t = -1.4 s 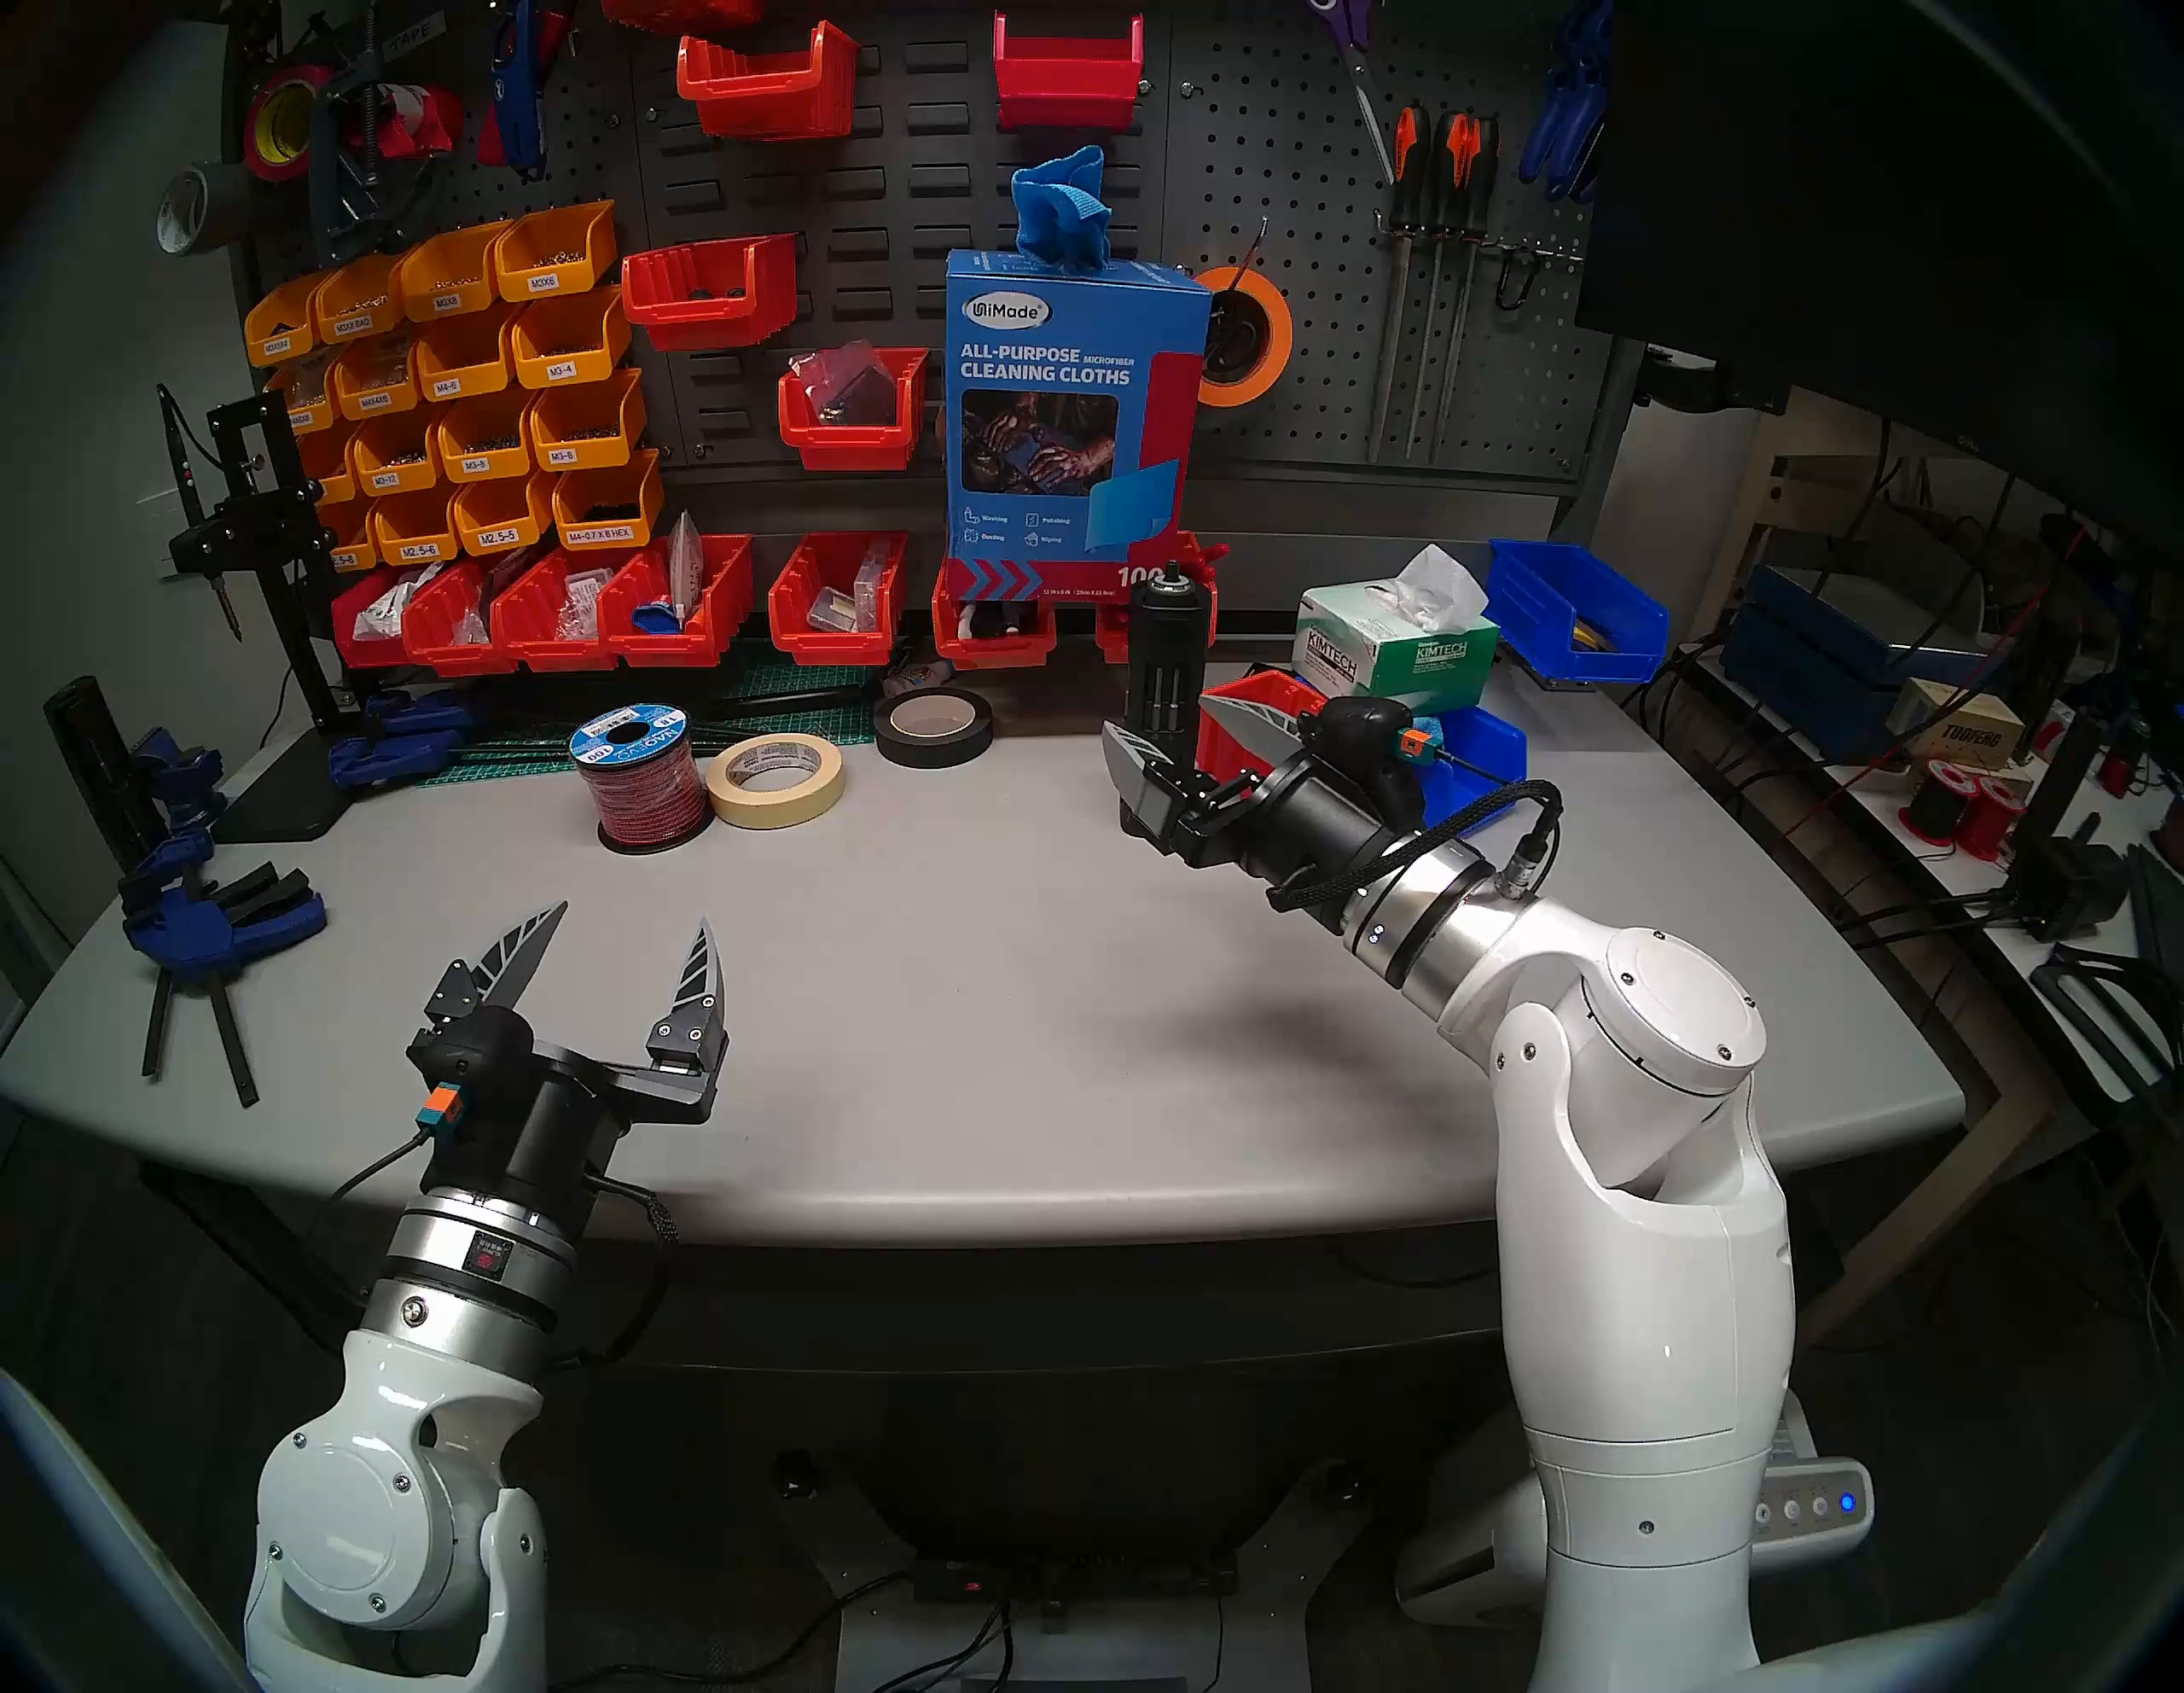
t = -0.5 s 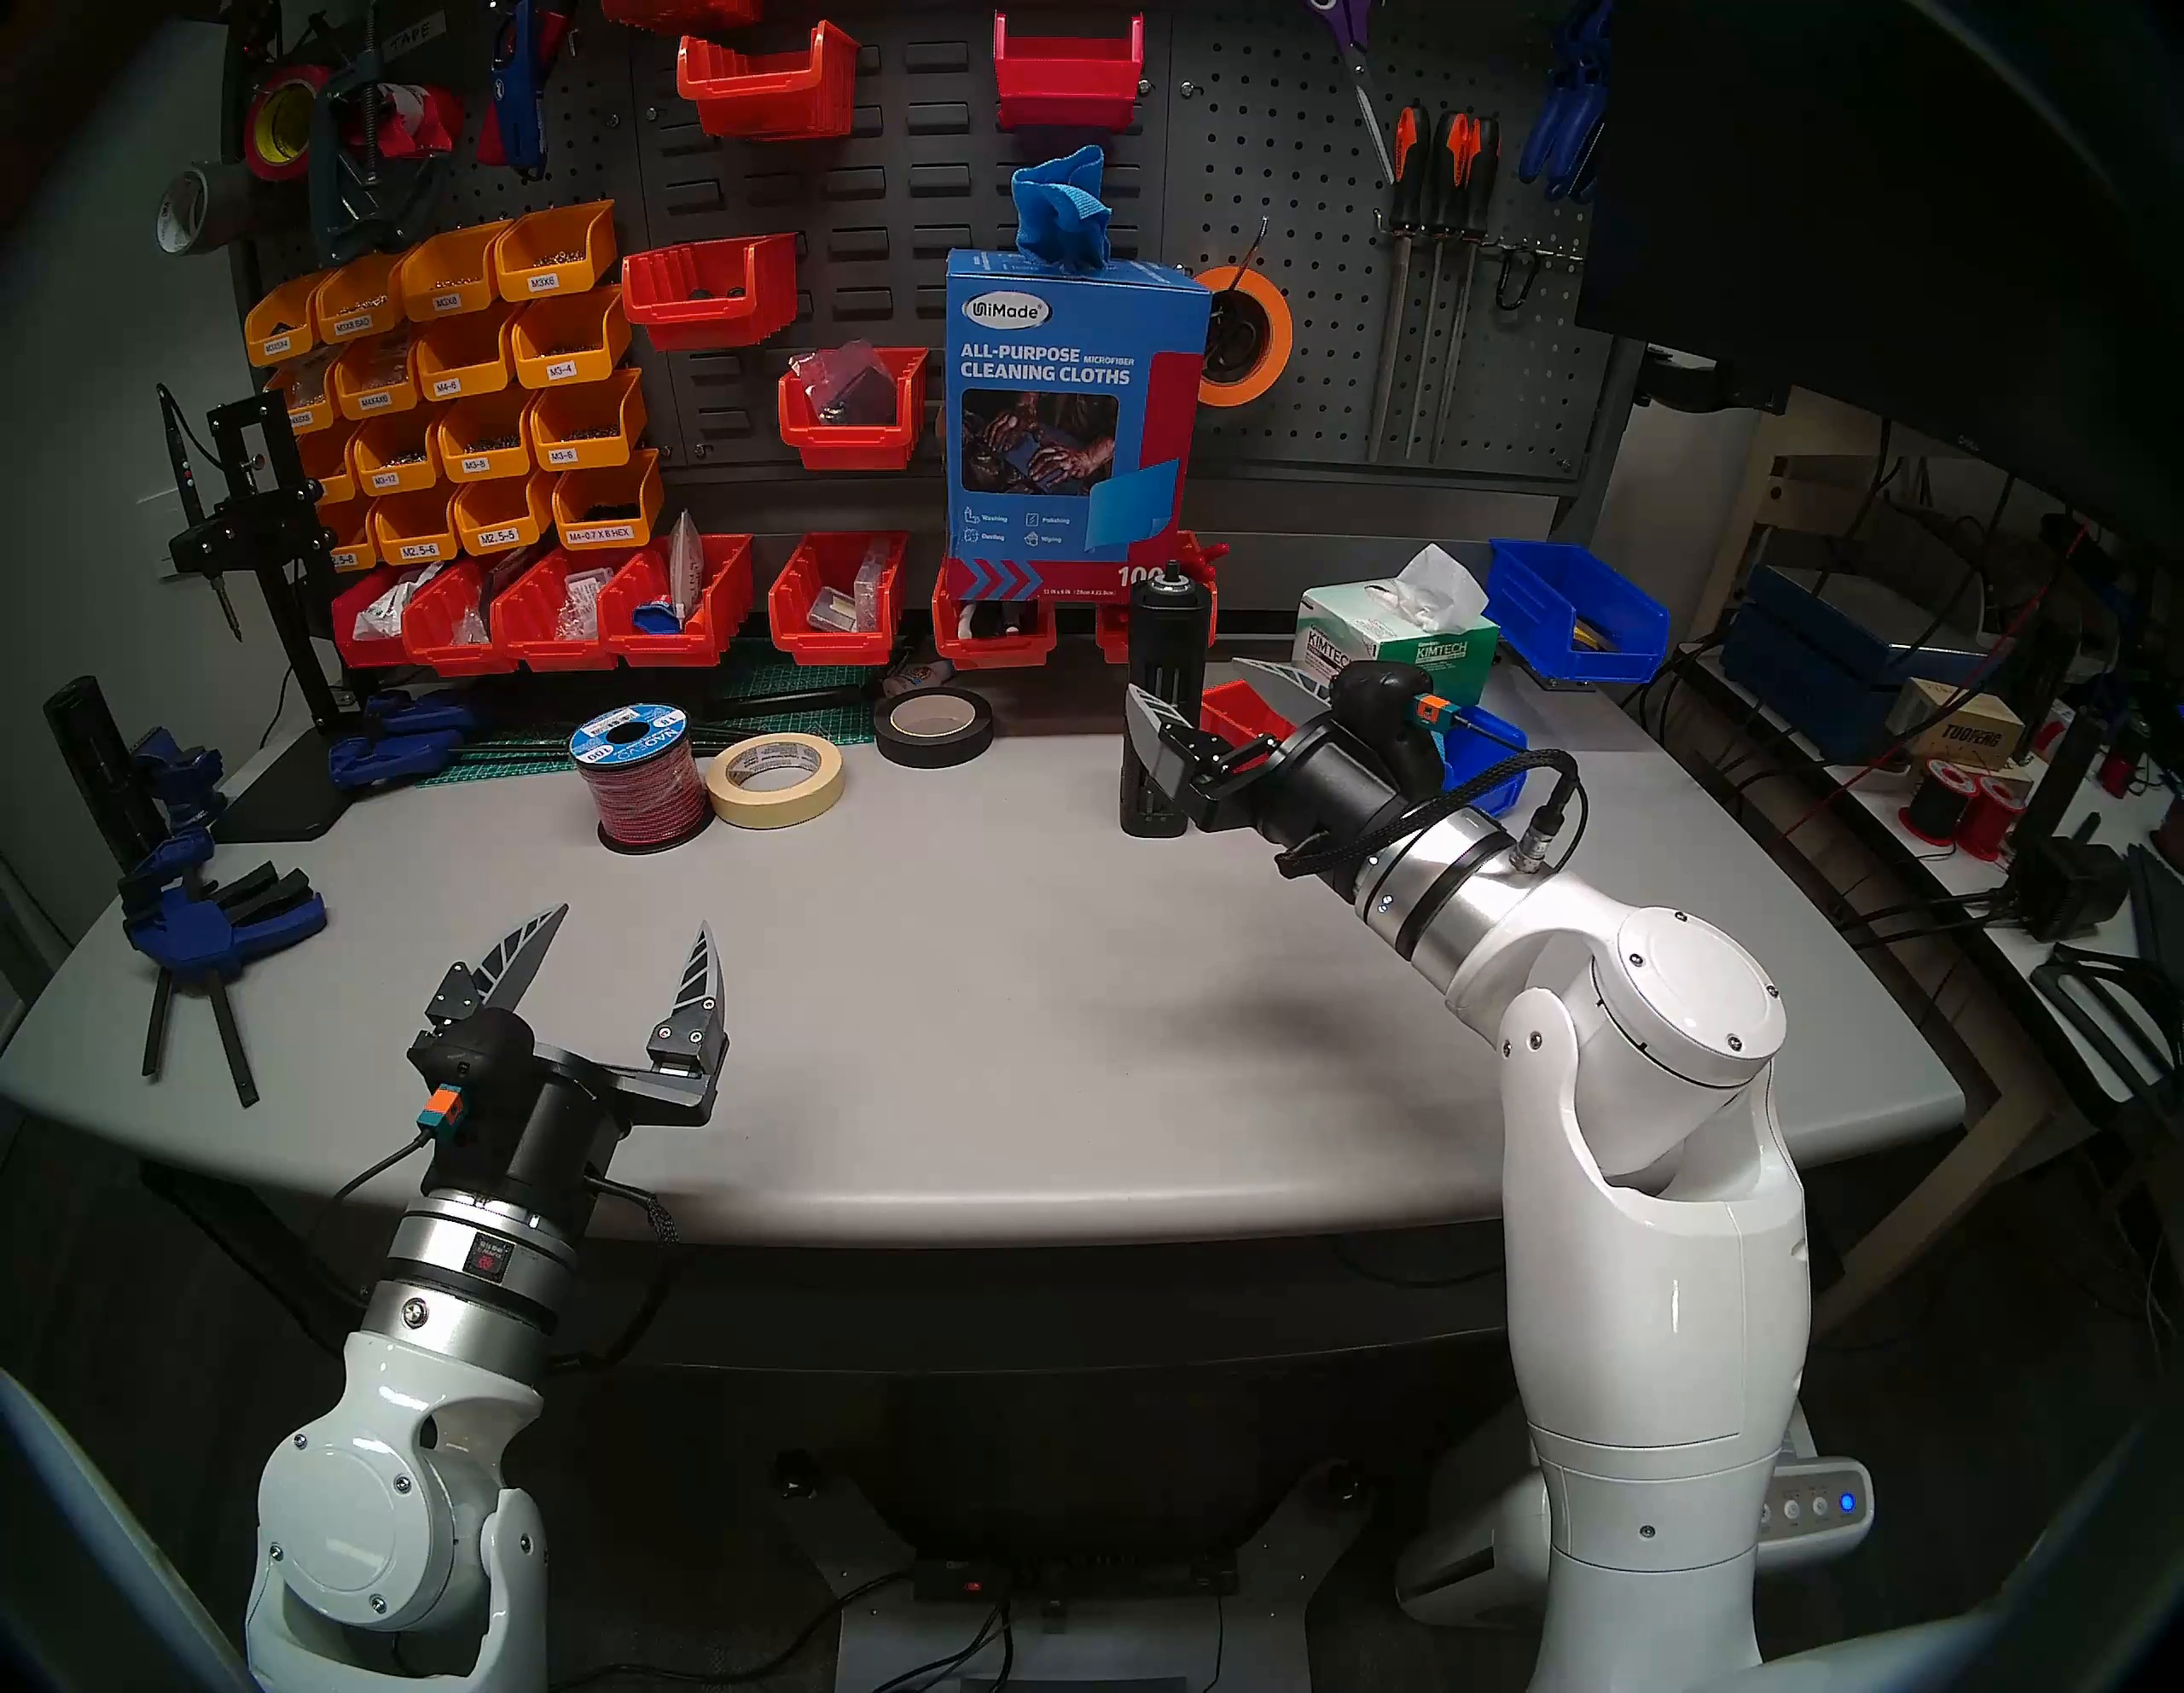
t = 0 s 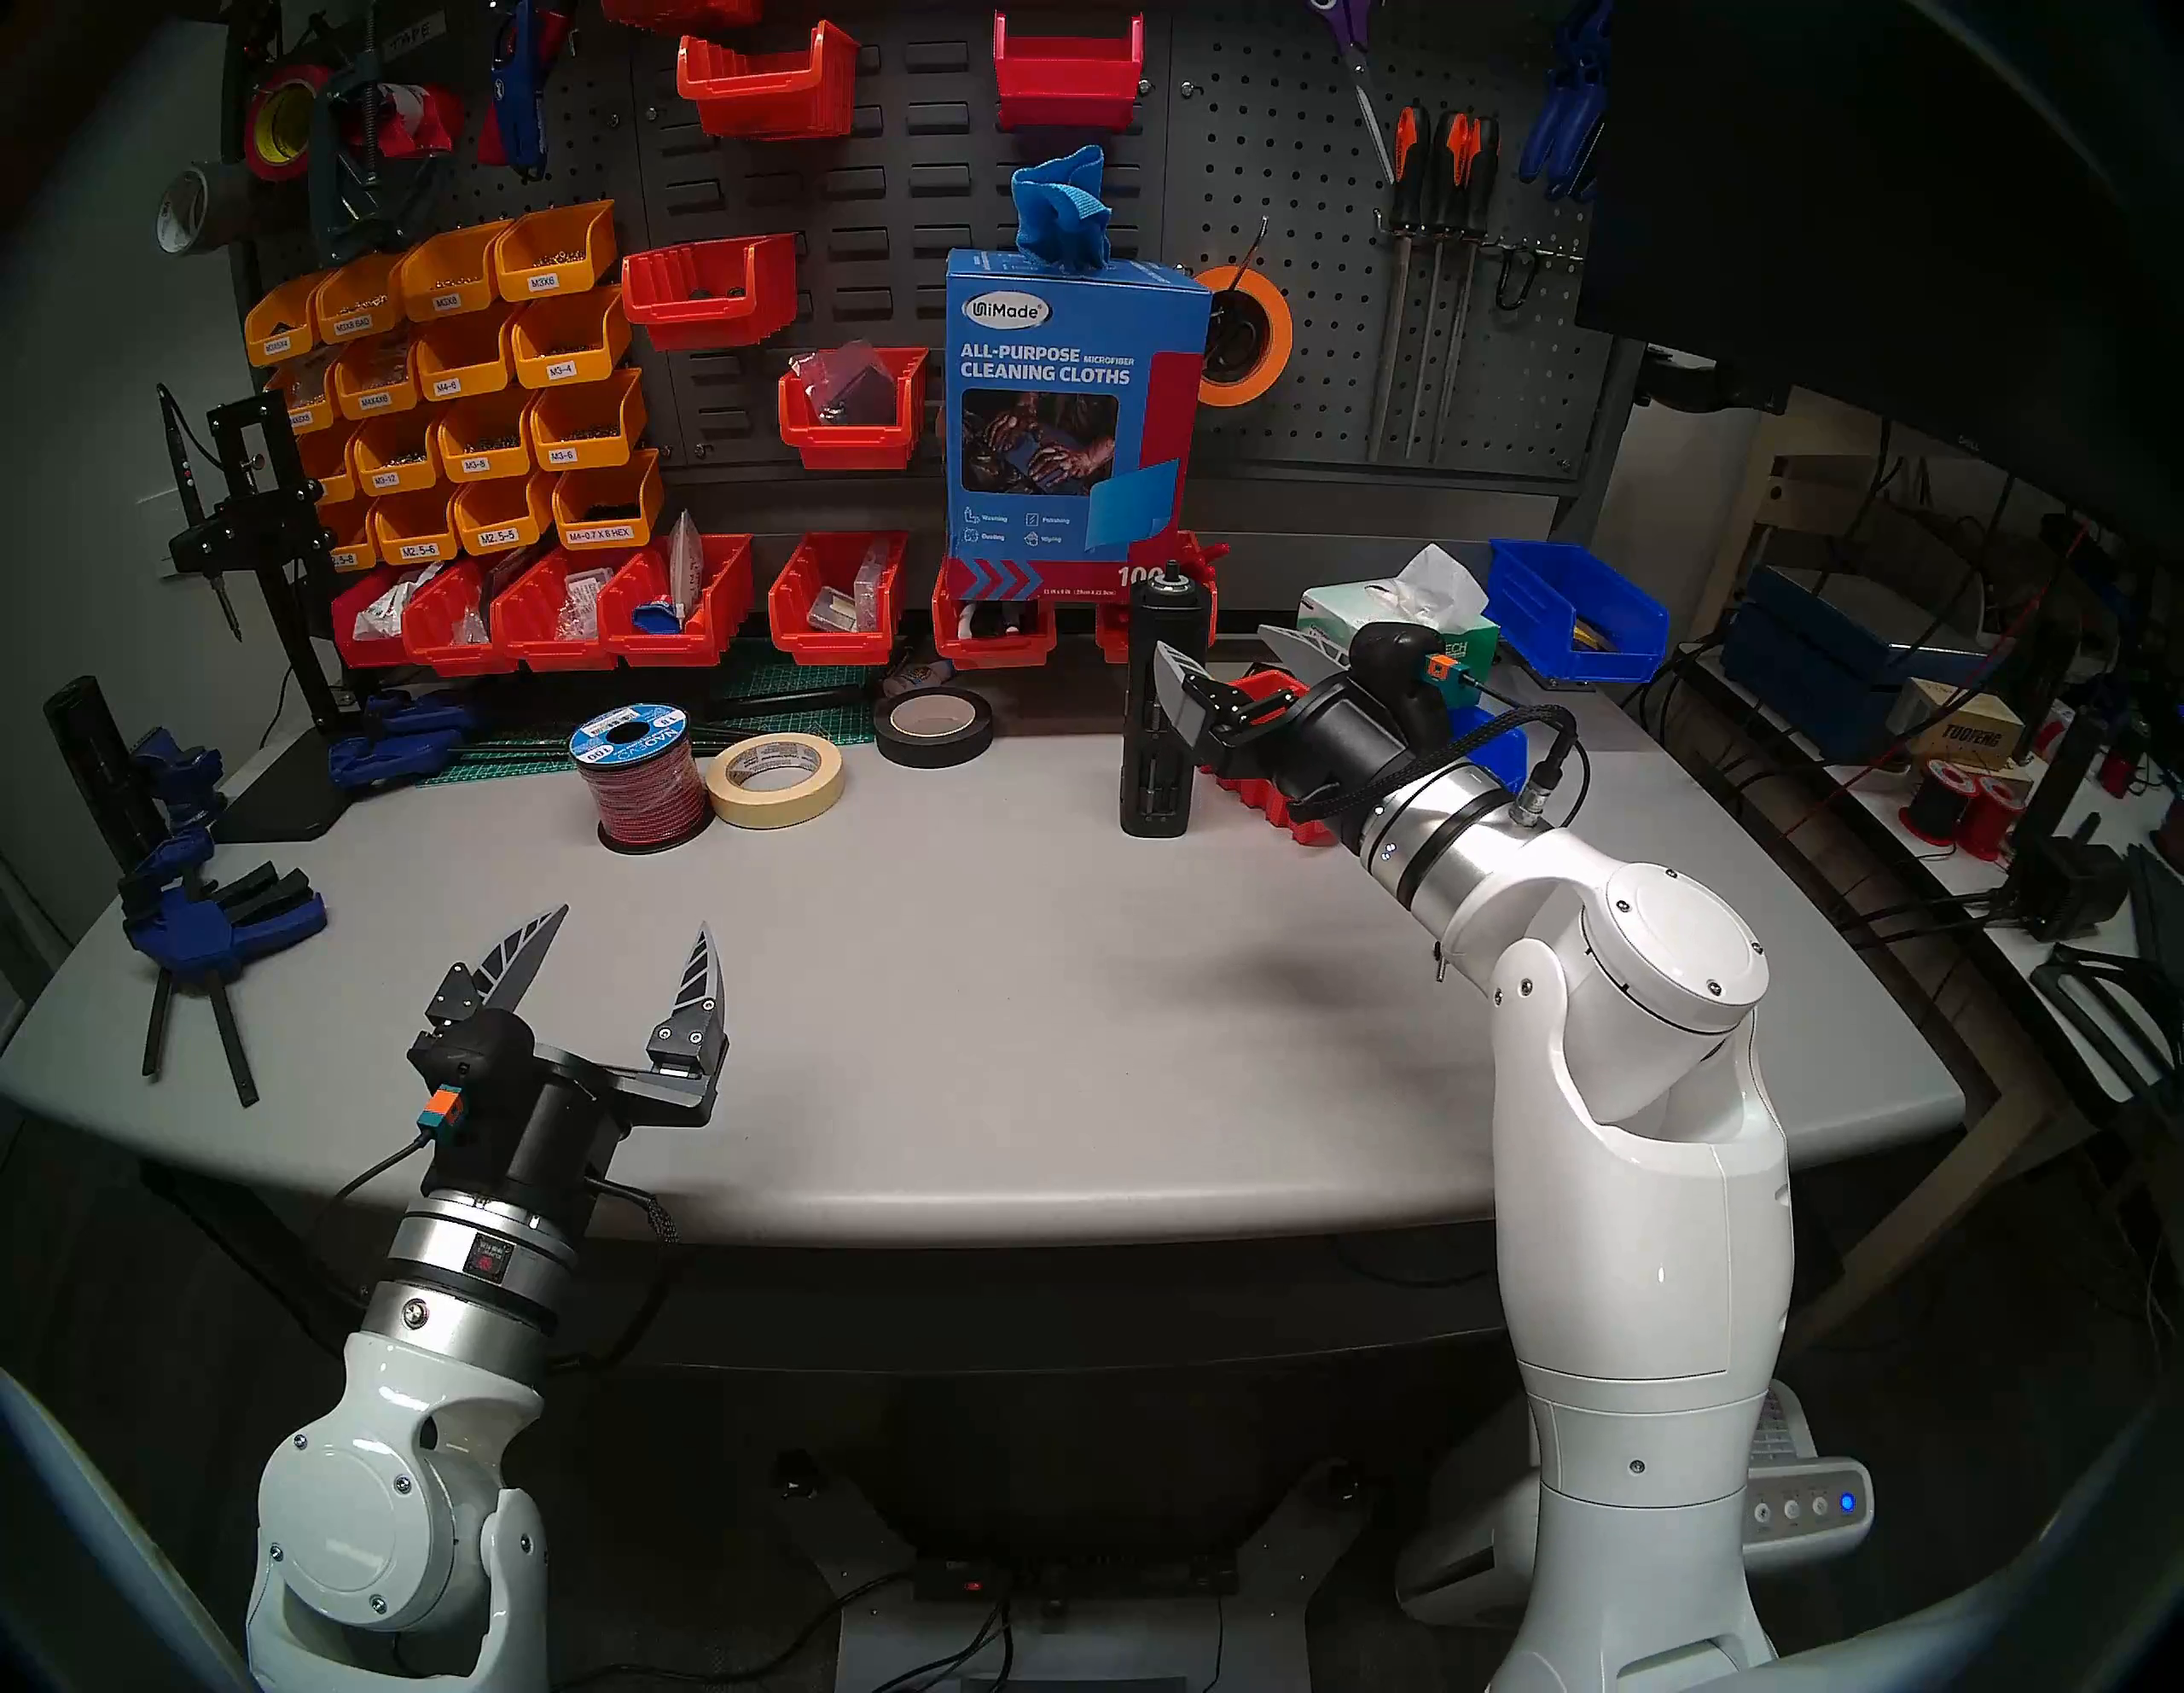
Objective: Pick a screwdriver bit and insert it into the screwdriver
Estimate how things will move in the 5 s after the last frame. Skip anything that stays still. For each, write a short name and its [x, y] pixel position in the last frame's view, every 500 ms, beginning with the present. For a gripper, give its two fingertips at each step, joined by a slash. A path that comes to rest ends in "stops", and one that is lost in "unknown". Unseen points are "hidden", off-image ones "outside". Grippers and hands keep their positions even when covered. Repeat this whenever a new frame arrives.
black electric screwdriver: [1160, 706] [1160, 706] [1160, 706] [1160, 706] [1160, 706] [1160, 706] [1160, 706] [1160, 709] [1125, 726] [1067, 760] [1020, 795]
robot's right gripper: [1301, 666]/[1204, 684] [1268, 664]/[1176, 682] [1253, 645]/[1164, 664] [1245, 634]/[1158, 653] [1241, 618]/[1156, 636] [1235, 622]/[1154, 638] [1215, 627]/[1153, 641] [1208, 628]/[1155, 641] [1171, 642]/[1119, 657] [1110, 670]/[1057, 690] [1064, 706]/[1009, 730]

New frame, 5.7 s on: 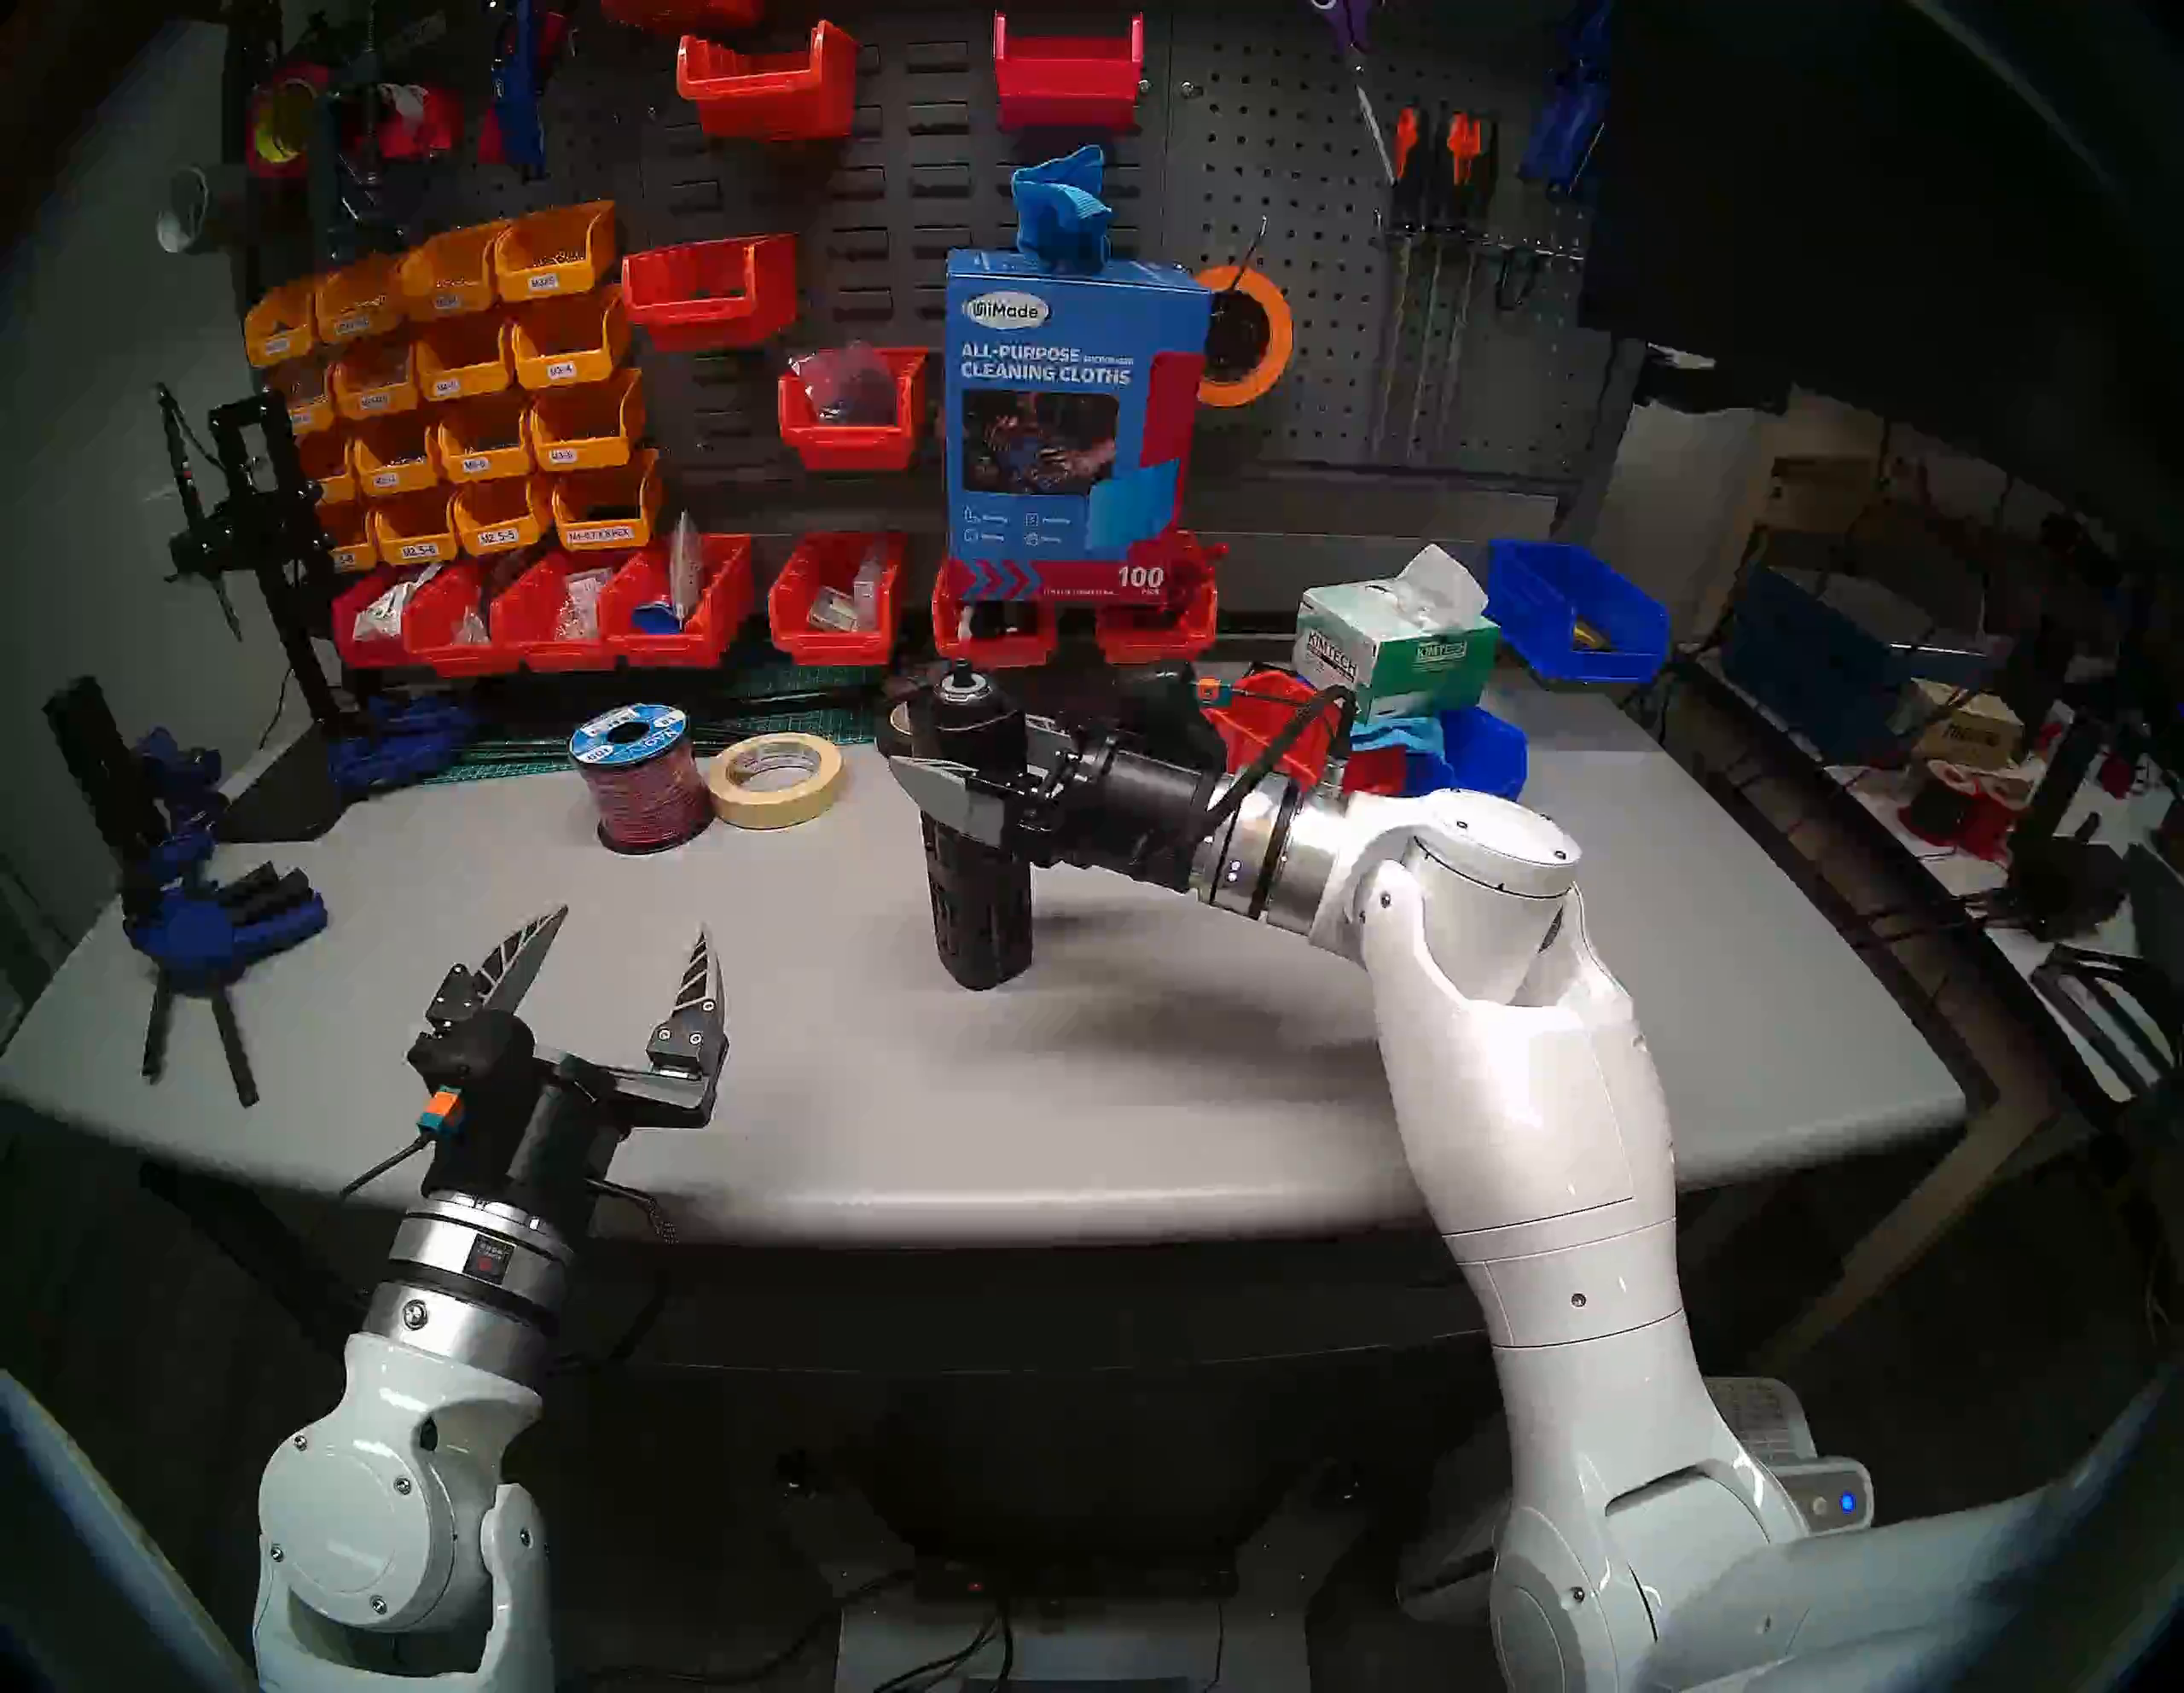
robot's right gripper: [1013, 752]/[963, 789] [990, 770]/[951, 813] [979, 759]/[940, 809] [1002, 738]/[958, 793] [1020, 744]/[973, 803] [1008, 715]/[958, 777] [1021, 662]/[970, 727] [1064, 603]/[1005, 667] [1089, 602]/[1026, 653] [1084, 606]/[1015, 664] [1098, 656]/[1015, 725]

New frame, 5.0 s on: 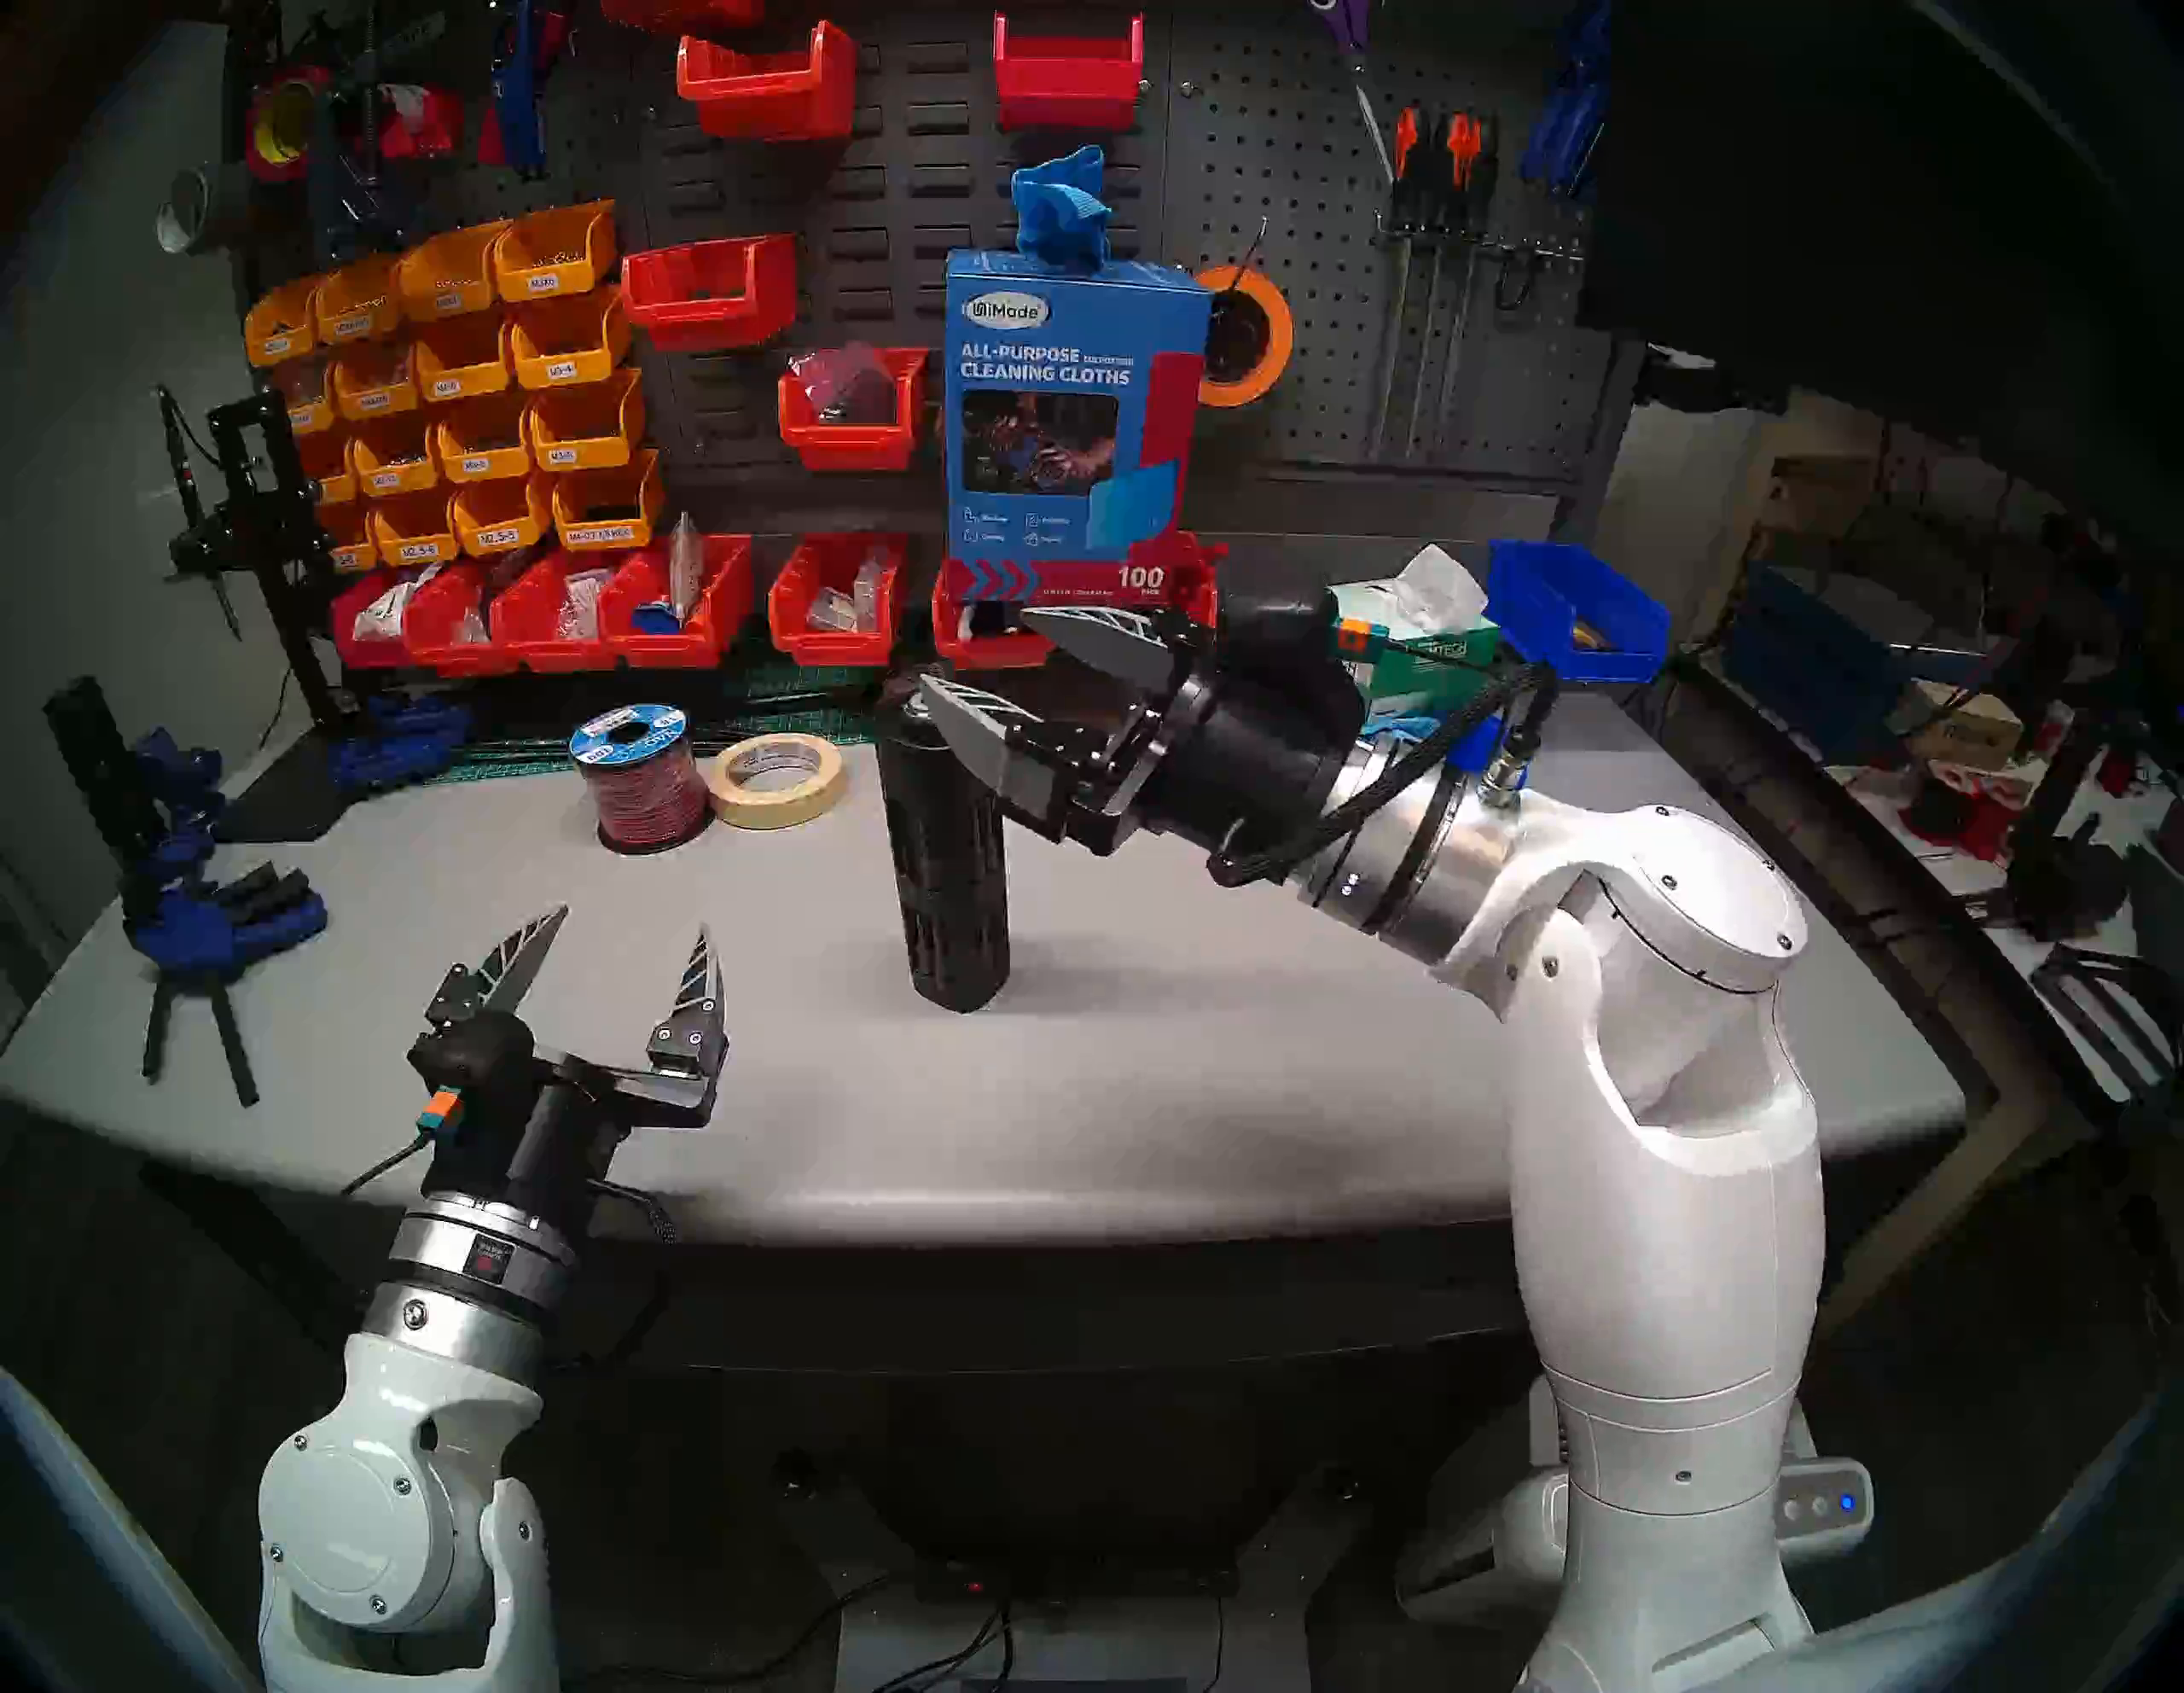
robot's right gripper: [1098, 656]/[1015, 725] [1097, 729]/[1010, 792] [1087, 761]/[1035, 799] [1070, 819]/[1042, 840] [1090, 836]/[1067, 853] [1084, 844]/[1061, 859] [1079, 837]/[1057, 852] [1070, 834]/[1049, 849] stops

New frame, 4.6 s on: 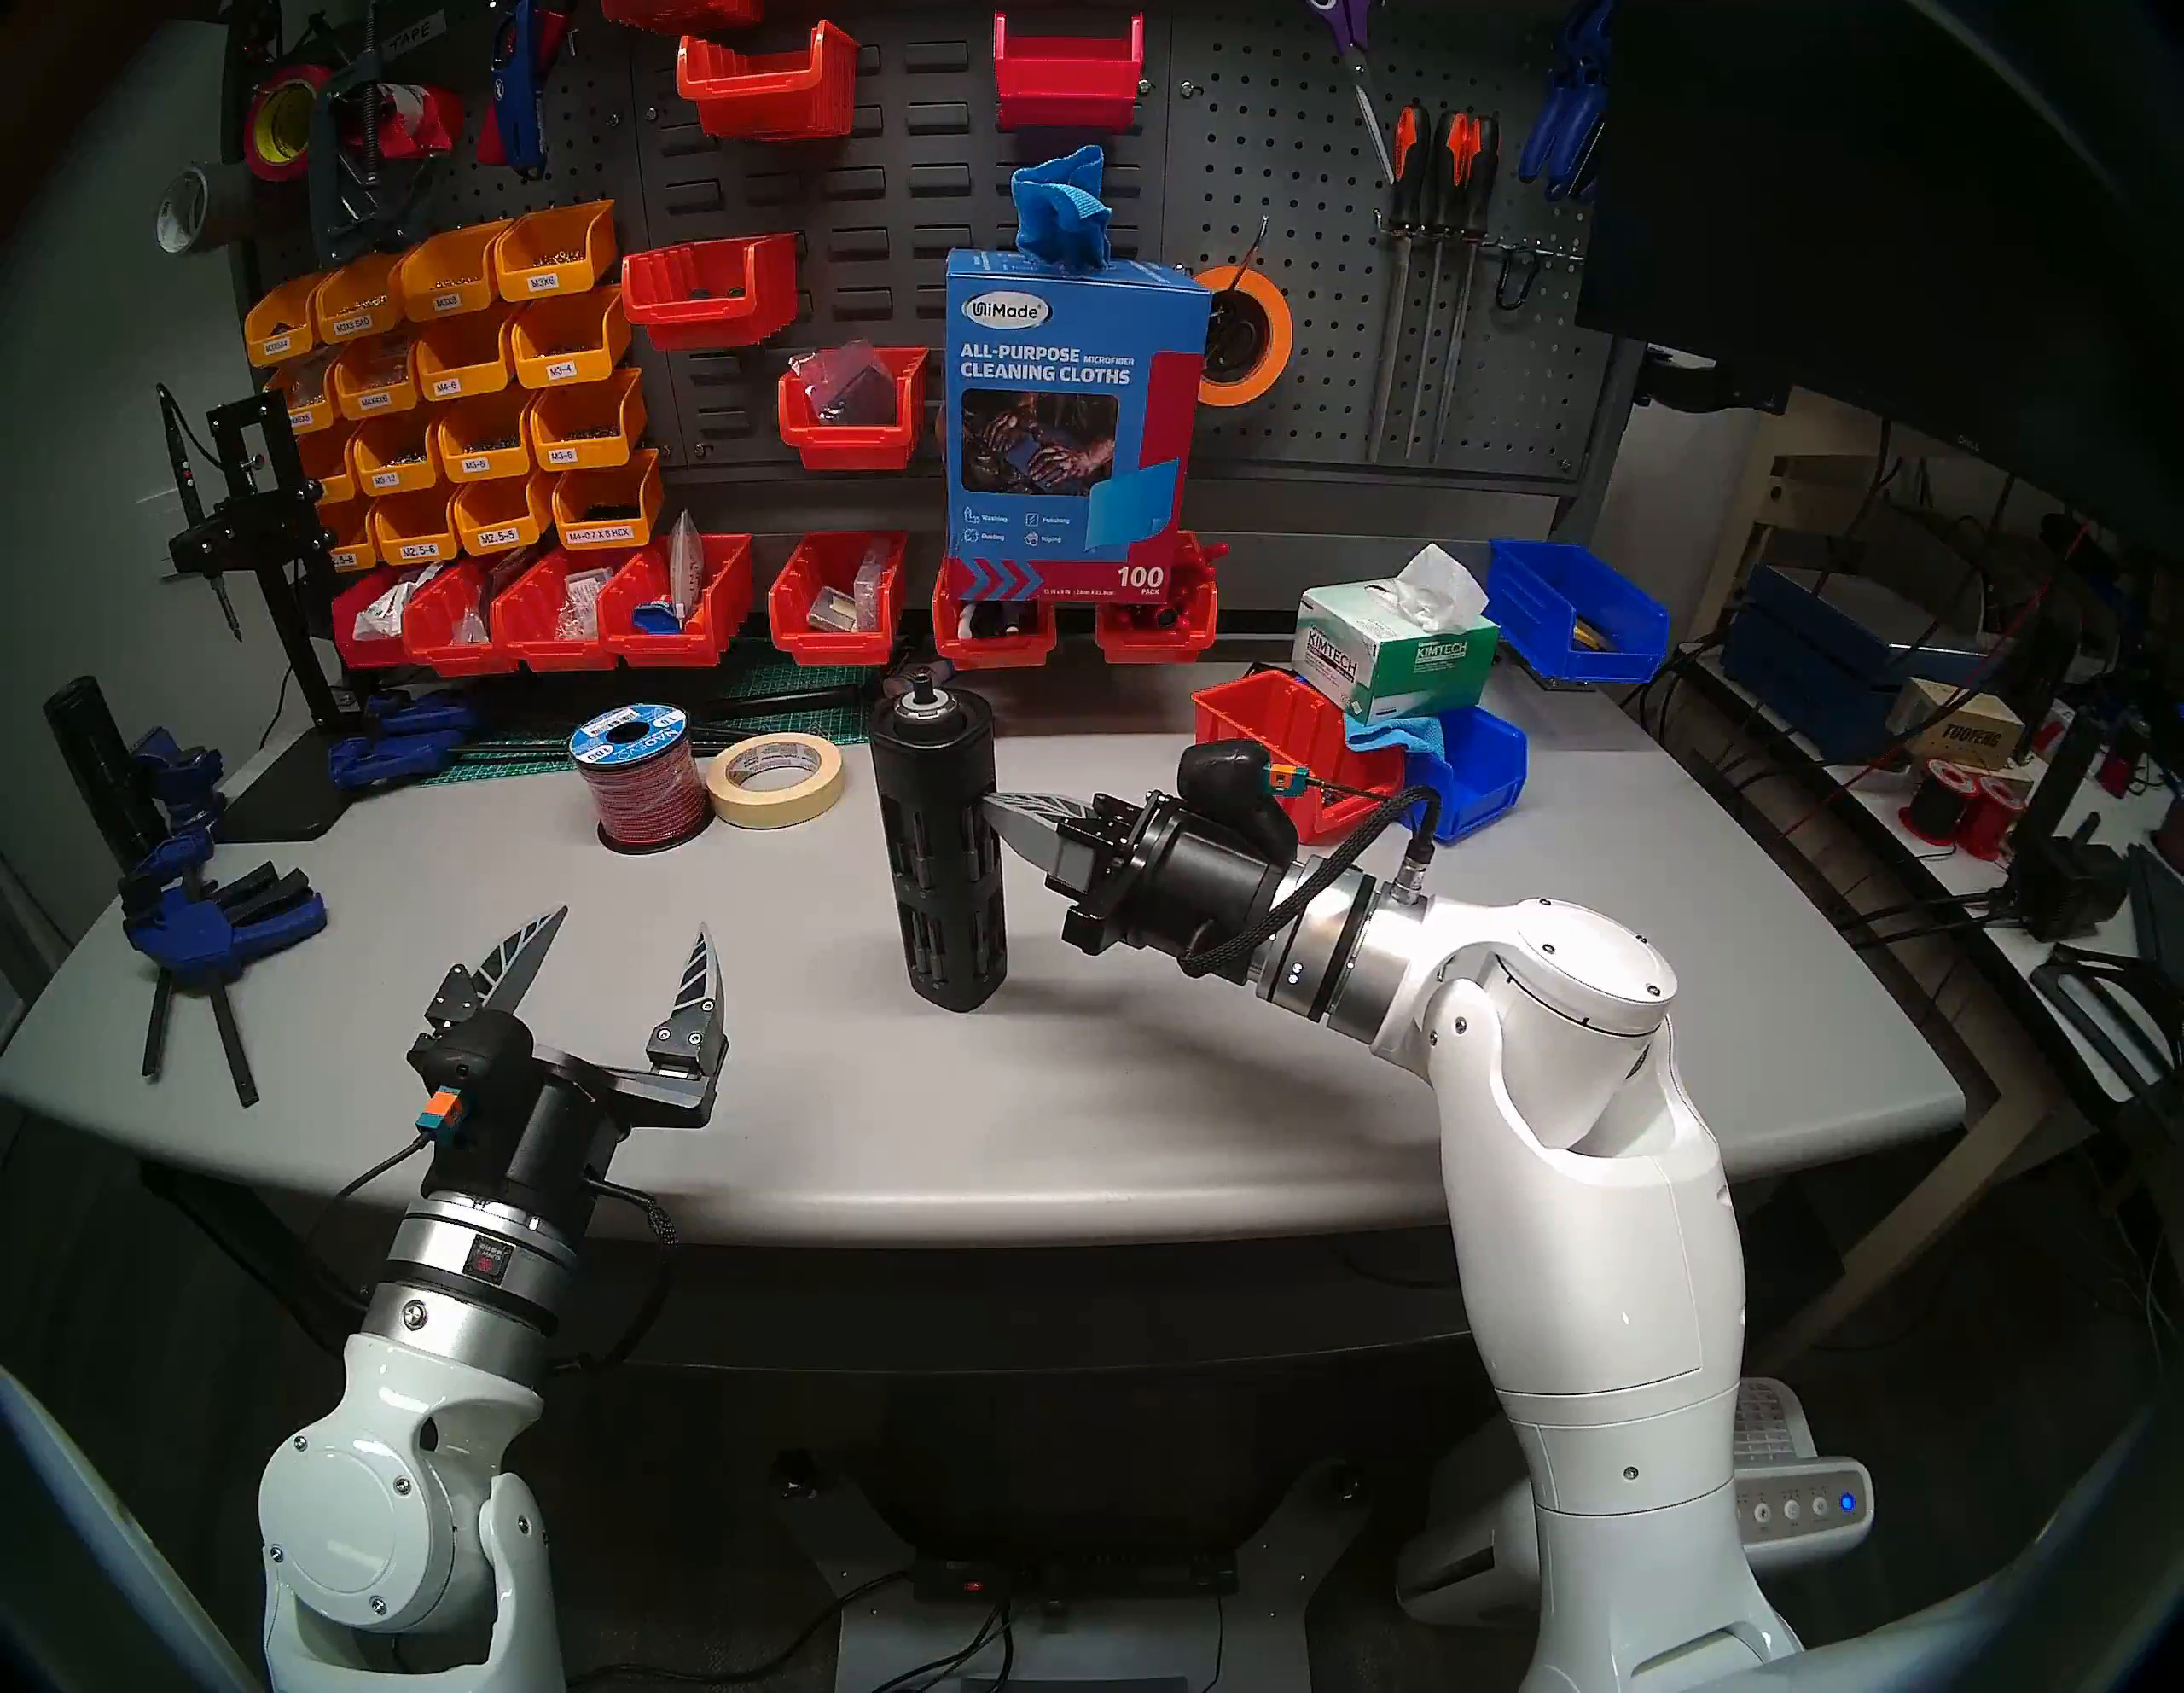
screwdriver bit: [993, 833] [1005, 843] [1017, 853] [1000, 789] [996, 712] [968, 661] [951, 616] [930, 621] stops
robot's right gripper: [1051, 833]/[1049, 835] [1056, 838]/[1055, 840] [1088, 848]/[1085, 850] [1073, 790]/[1071, 792] [1081, 692]/[1080, 694] [1046, 655]/[1044, 657] [1033, 595]/[1032, 596] [1016, 607]/[1015, 608] [1009, 611]/[1008, 612] stops

